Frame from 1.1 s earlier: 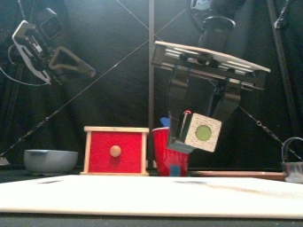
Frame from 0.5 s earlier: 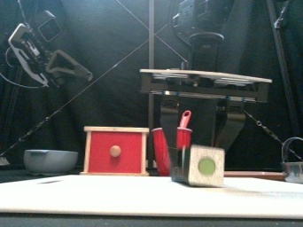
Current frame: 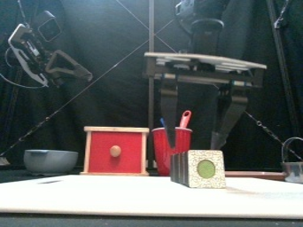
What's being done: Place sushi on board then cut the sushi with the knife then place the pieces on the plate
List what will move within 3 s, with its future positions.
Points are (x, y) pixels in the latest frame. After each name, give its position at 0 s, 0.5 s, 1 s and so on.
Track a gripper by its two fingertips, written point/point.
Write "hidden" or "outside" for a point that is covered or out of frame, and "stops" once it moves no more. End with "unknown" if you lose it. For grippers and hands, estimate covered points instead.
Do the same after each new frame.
left gripper: (91, 76)/(89, 79) (91, 70)/(89, 73) (91, 66)/(88, 69) (92, 68)/(89, 71) (91, 71)/(89, 74) (89, 76)/(87, 79) (87, 79)/(85, 81)
right gripper: (172, 148)/(215, 151) (180, 109)/(207, 114) (187, 81)/(200, 89) (188, 100)/(196, 105) (184, 115)/(189, 119) (181, 123)/(184, 125) (181, 126)/(184, 128)

